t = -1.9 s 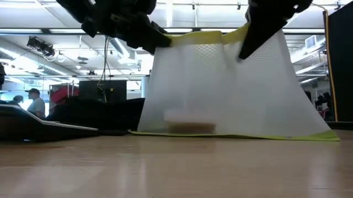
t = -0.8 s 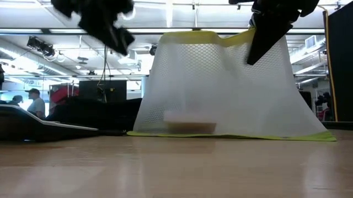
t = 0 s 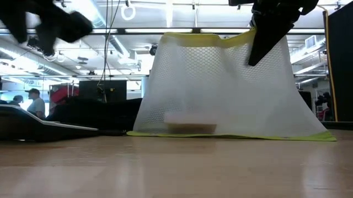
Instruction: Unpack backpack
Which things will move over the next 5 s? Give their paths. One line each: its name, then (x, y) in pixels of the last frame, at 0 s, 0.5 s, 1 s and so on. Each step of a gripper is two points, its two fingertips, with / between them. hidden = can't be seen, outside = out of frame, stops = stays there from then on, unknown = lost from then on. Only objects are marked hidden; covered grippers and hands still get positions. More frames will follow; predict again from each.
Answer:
flat black case with grey stripe: (39, 125) (39, 125) (39, 125) (39, 125) (39, 125) (46, 106) (72, 36) hidden hidden (164, 1) (167, 8)
robot's left gripper: (52, 53)/(34, 46) (28, 51)/(7, 45) (27, 87)/outside (25, 105)/outside (23, 117)/outside (24, 99)/(23, 99) outside outside outside outside outside
robot's right gripper: (251, 64)/(251, 64) (249, 63)/(249, 63) (241, 64)/(241, 64) (238, 67)/(238, 67) (238, 67)/(238, 67) (238, 67)/(238, 67) (237, 67)/(237, 67) (236, 66)/(236, 66) (237, 63)/(237, 63) (234, 62)/(234, 62) (231, 57)/(231, 57)

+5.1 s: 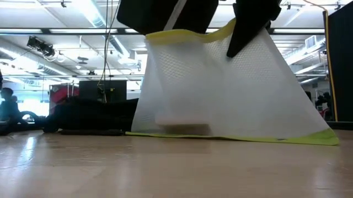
white mesh pouch with yellow trim: (218, 88) (216, 87) (212, 85) (207, 82) (204, 80) (204, 80) (205, 79) (208, 76) (211, 71) (214, 64) (219, 60)
flat black case with grey stripe: (168, 10) (165, 41) (168, 59) (171, 76) (171, 88) (167, 92) (169, 88) (182, 74) (198, 65) (216, 60) (232, 60)
small red box: (183, 124) (181, 124) (178, 124) (176, 124) (174, 124) (174, 124) (177, 122) (183, 116) (187, 108) (189, 98) (192, 93)
robot's left gripper: outside (153, 6)/(153, 6) (166, 24)/(165, 22) (172, 13)/outside (146, 12)/(132, 1) (148, 42)/(137, 38) (163, 67)/(154, 68) (172, 60)/(172, 60) outside outside outside
robot's right gripper: (230, 56)/(230, 56) (222, 51)/(222, 51) (216, 45)/(216, 45) (207, 25)/(207, 25) (206, 29)/(206, 29) (206, 29)/(206, 29) (205, 30)/(205, 30) (206, 31)/(206, 31) (234, 8)/(234, 8) (273, 18)/(273, 18) (298, 14)/(298, 14)

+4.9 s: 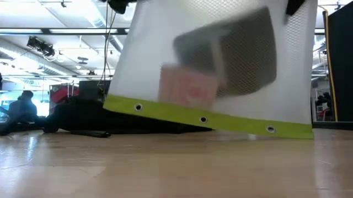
white mesh pouch with yellow trim: (217, 57) (225, 70) (243, 73) (251, 74) (256, 75) stops
flat black case with grey stripe: (229, 55) (243, 81) (258, 89) (263, 93) (266, 96) (266, 96) (265, 96) (264, 95) (259, 97) (256, 99) (255, 100)
small red box: (189, 88) (206, 115) (222, 118) (225, 118) (227, 118) (227, 118) (227, 118) (227, 118) (225, 119) (223, 119) (222, 120)
black marker pen: (90, 134) (90, 134) (90, 134) (90, 134) (90, 134) (88, 133) (91, 111) (99, 79) hidden hidden hidden
robot's left gripper: outside (157, 22)/(157, 22) outside (107, 66)/(94, 63) (101, 120)/(88, 119) (110, 143)/(99, 144) (107, 139)/(106, 139) outside outside outside outside
robot's right gripper: (291, 13)/(291, 13) (288, 29)/(288, 29) (295, 32)/(295, 32) (291, 30)/(291, 30) (290, 30)/(290, 30) (288, 29)/(288, 29) (286, 28)/(286, 28) (284, 27)/(284, 27) (280, 24)/(280, 24) (279, 31)/(279, 31) (279, 30)/(279, 30)

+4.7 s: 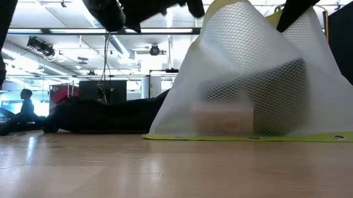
slim black pen: (112, 132) (112, 132) (112, 132) (112, 132) (112, 132) (112, 131) (112, 131) (107, 132) (98, 134) stops
robot's left gripper: outside outside (148, 40)/(143, 34) (131, 116)/(125, 117) (142, 130)/(138, 133) (135, 120)/(131, 123) (122, 133)/(119, 135) (119, 139)/(111, 139) (116, 139)/(115, 139) (115, 140)/(108, 140) (116, 152)/(112, 154)
robot's right gripper: (280, 30)/(280, 30) (280, 30)/(280, 30) (278, 29)/(278, 29) (276, 27)/(276, 27) (275, 26)/(275, 26) (275, 26)/(275, 26) (275, 26)/(275, 26) (275, 26)/(275, 26) stops

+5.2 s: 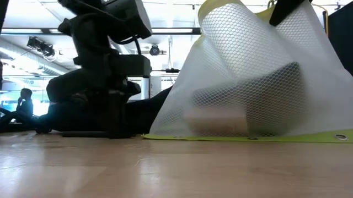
small red box: (216, 120) (214, 120) (211, 120) (210, 120) (209, 120) stops
slim black pen: (98, 135) (142, 20) hidden hidden hidden hidden hidden hidden hidden hidden hidden
robot's left gripper: (118, 144)/(117, 144) (172, 2)/(172, 2) outside outside outside (94, 38)/(77, 23) outside outside outside outside outside
robot's right gripper: (273, 24)/(273, 24) (270, 25)/(270, 25) (265, 23)/(265, 23) stops

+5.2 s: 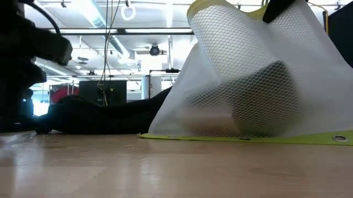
white mesh pouch with yellow trim: (250, 74) (250, 74) (250, 74) (249, 73) (249, 72) (248, 81) (244, 85) (242, 84) (241, 84) (240, 85) (240, 88)
flat black case with grey stripe: (244, 101) (244, 101) (244, 101) (243, 100) (242, 99) (235, 108) (231, 112) (229, 111) (228, 110) (225, 111) (222, 113)
small red box: (207, 121) (207, 121) (207, 121) (206, 120) (205, 120) (196, 124) (192, 125) (190, 125) (189, 125) (187, 125) (186, 127)
small white charger block: hidden hidden hidden hidden hidden (3, 132) (131, 23) hidden hidden hidden hidden
robot's left gripper: (9, 121)/outside (12, 124)/outside (30, 117)/(2, 117) (1, 117)/outside outside outside (129, 40)/(130, 37) outside (227, 6)/(231, 0) (224, 29)/(227, 23) (222, 64)/(225, 57)
robot's right gripper: (266, 21)/(266, 21) (266, 21)/(266, 21) (266, 21)/(266, 21) (263, 21)/(263, 21) (260, 17)/(260, 17) (256, 31)/(256, 31) (245, 36)/(245, 36) (242, 33)/(242, 33) (242, 33)/(242, 33) (239, 35)/(239, 35) (239, 32)/(239, 32)

